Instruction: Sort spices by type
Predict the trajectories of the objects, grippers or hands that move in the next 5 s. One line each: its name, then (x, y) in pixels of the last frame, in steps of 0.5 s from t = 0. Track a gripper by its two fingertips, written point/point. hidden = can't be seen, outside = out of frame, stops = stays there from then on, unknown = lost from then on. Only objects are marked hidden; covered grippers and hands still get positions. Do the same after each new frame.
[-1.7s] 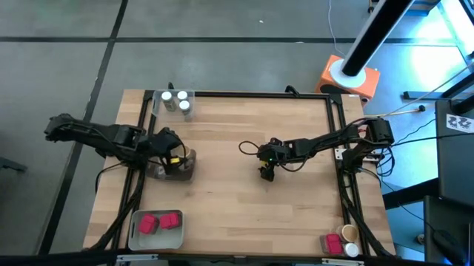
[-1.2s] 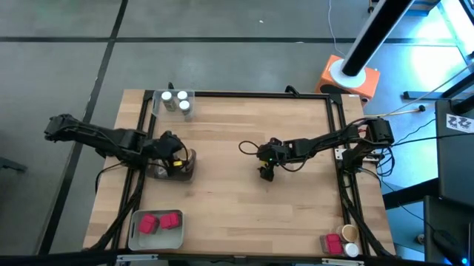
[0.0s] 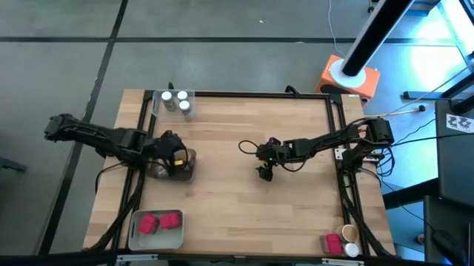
robot's left gripper: (186, 149)/(190, 162) (197, 134)/(202, 148) (215, 148)/(217, 164) (223, 153)/(225, 169) stops
robot's right gripper: (256, 168)/(261, 154) (255, 170)/(260, 156) (260, 180)/(263, 164) (280, 203)/(283, 184) (302, 223)/(308, 205) (323, 246)/(330, 235) (333, 250)/(334, 249) (335, 245)/(335, 244) (319, 232)/(319, 231) (297, 204)/(297, 204) (280, 177)/(280, 177)

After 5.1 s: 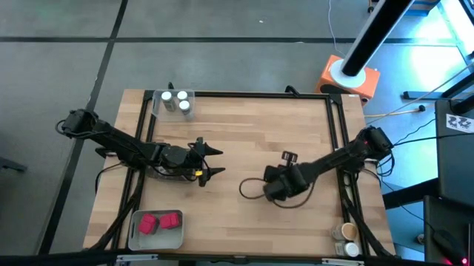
red-lidded spice tin: hidden (280, 182) (280, 182) (280, 183) (278, 183) (267, 186) (251, 187) (240, 183) (239, 184) (238, 184) (226, 189)
robot's left gripper: (223, 154)/(225, 168) (223, 154)/(225, 168) (223, 153)/(226, 168) (223, 153)/(226, 168) (223, 153)/(226, 168) (223, 150)/(226, 164) (226, 158)/(226, 173) (237, 176)/(234, 193) (242, 174)/(240, 190) (241, 181)/(239, 191) (229, 182)/(228, 192)
robot's right gripper: (278, 173)/(278, 172) (289, 177)/(289, 176) (293, 194)/(294, 192) (279, 192)/(292, 178) (278, 187)/(289, 175) (271, 194)/(275, 185) (255, 192)/(258, 182) (245, 188)/(248, 178) (242, 190)/(245, 180) (240, 192)/(242, 181) (246, 199)/(248, 181)

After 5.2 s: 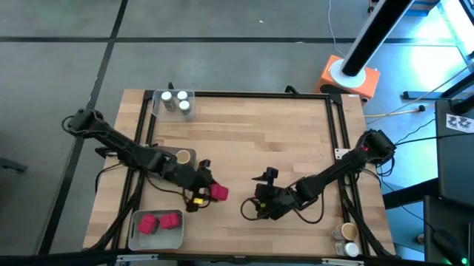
red-lidded spice tin: (218, 192) (192, 215) (185, 224) (179, 233) (174, 238) stops
robot's left gripper: (222, 187)/(219, 198) (195, 208)/(193, 219) (173, 230)/(170, 242) (177, 232)/(176, 244) (174, 233)/(172, 248) (180, 210)/(179, 225) (200, 207)/(199, 221) (219, 196)/(218, 209) (229, 199)/(229, 212) (244, 195)/(245, 208) (248, 190)/(250, 203)
robot's right gripper: (248, 197)/(253, 179) (250, 194)/(258, 179) (249, 190)/(258, 177) (247, 188)/(257, 175) (247, 187)/(257, 175) (246, 191)/(255, 179) (254, 205)/(259, 188) (263, 202)/(265, 182) (277, 198)/(277, 186) (326, 221)/(326, 221) (353, 231)/(353, 231)

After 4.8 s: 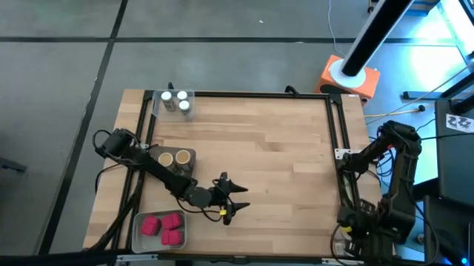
gold-lidded spice jar: (345, 232) (343, 231) hidden hidden hidden (299, 199) stops
robot's right gripper: (347, 232)/(347, 231) (353, 230)/(353, 230) (329, 218)/(329, 218) (306, 198)/(306, 198) (305, 194)/(305, 193) (315, 194)/(315, 194) (315, 196)/(315, 196) (314, 208)/(317, 193) (302, 204)/(305, 186) (301, 206)/(304, 187) (299, 207)/(302, 189)

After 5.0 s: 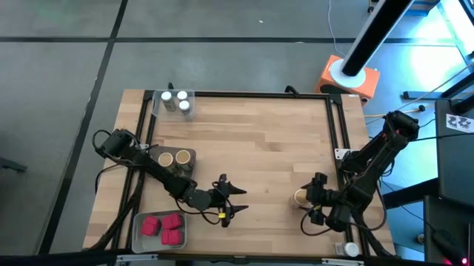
gold-lidded spice jar: (299, 198) (298, 196) (291, 195) (277, 190) (257, 179) (234, 171) (217, 170) (215, 173) stops
robot's left gripper: (247, 192)/(249, 205) (247, 193)/(249, 205) (246, 195)/(248, 208) (232, 197)/(232, 211) (208, 196)/(207, 211) (195, 184)/(194, 198) (194, 181)/(194, 194) (196, 177)/(196, 190) (198, 170)/(200, 182) (211, 164)/(213, 178) (216, 163)/(217, 179)
robot's right gripper: (299, 207)/(302, 189) (296, 202)/(299, 188) (291, 200)/(294, 186) (276, 194)/(280, 181) (259, 179)/(263, 166) (231, 173)/(236, 159) (210, 174)/(215, 160) (212, 178)/(215, 163) (225, 185)/(227, 168) (246, 185)/(253, 171) (248, 185)/(255, 171)

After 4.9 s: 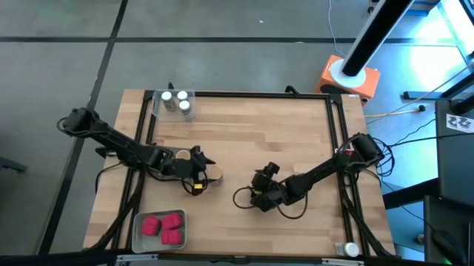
gold-lidded spice jar: (214, 175) (215, 174) (216, 174) (203, 172) (191, 170) (182, 169) (181, 168) (184, 168) stops
robot's left gripper: (216, 163)/(217, 178) (217, 164)/(218, 179) (218, 166)/(220, 178) (208, 169)/(209, 183) (192, 164)/(193, 177) (182, 159)/(184, 172) (180, 157)/(183, 169) (186, 160)/(189, 172) (188, 162)/(191, 174) stops

